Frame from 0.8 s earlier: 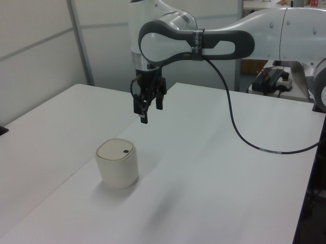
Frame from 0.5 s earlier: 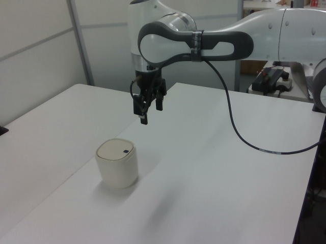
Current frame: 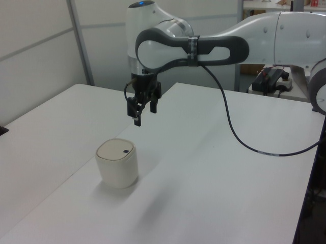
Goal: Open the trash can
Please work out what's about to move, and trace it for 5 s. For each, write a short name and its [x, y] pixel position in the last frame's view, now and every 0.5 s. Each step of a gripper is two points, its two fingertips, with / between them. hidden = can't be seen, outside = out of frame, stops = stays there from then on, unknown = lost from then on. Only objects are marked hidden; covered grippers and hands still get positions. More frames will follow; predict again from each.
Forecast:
cream trash can lid: [115, 149] [115, 149] [115, 149] [115, 150] [113, 147] [105, 138] [102, 135] stops
gripper: [153, 113]/[138, 125] [138, 130]/[131, 135] [127, 143]/[127, 143] [127, 150]/[127, 150] [126, 150]/[126, 150] [133, 130]/[130, 132] [150, 121]/[138, 131] [158, 115]/[141, 129] [159, 111]/[143, 125] stops

